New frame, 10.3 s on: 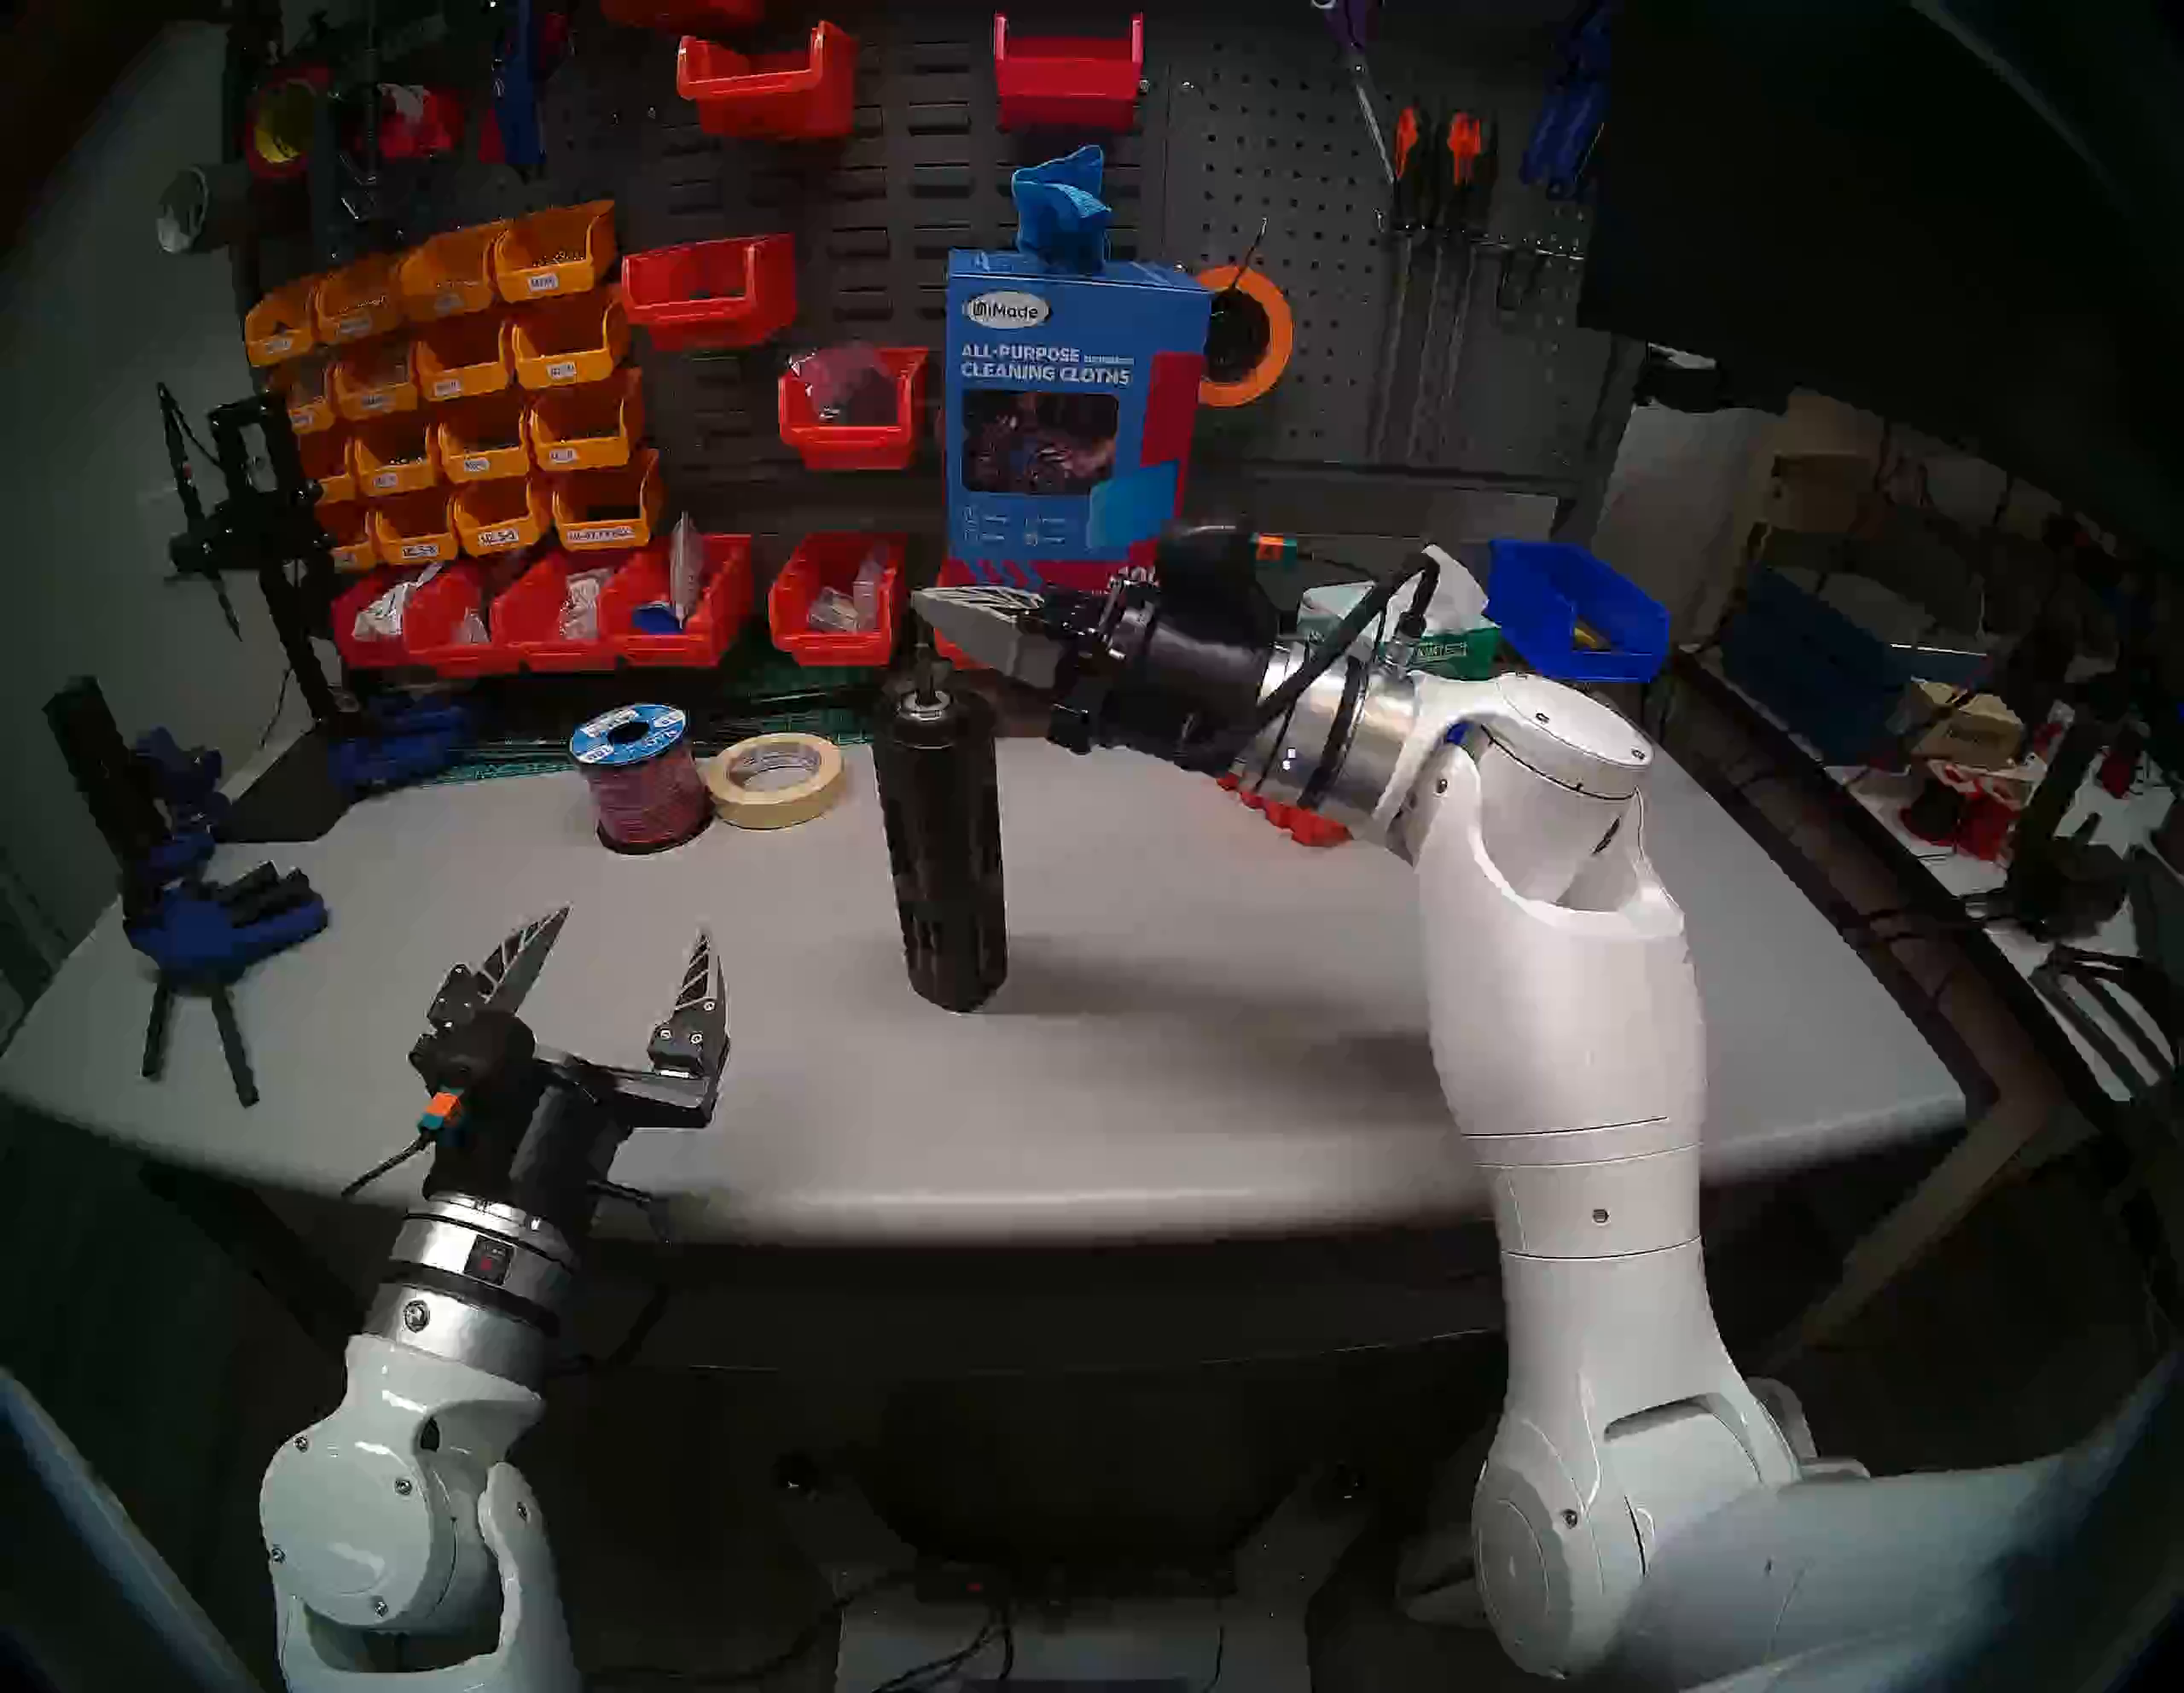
robot's left gripper: [536, 965]/[679, 985] [536, 965]/[680, 985] [536, 965]/[679, 985] [536, 965]/[679, 985] [536, 965]/[680, 984] [536, 965]/[680, 984] [537, 965]/[680, 984] [592, 913]/[734, 952] [720, 893]/[849, 951] [795, 862]/[918, 924] [819, 807]/[940, 867]
robot's right gripper: [1001, 630]/[1000, 631] [1007, 634]/[1006, 635] [1004, 643]/[1003, 645] [1001, 650]/[1000, 652] [1010, 643]/[1009, 645] [995, 636]/[993, 638] [1013, 618]/[1011, 620] [1023, 609]/[1021, 610] [1026, 604]/[1024, 606] stops

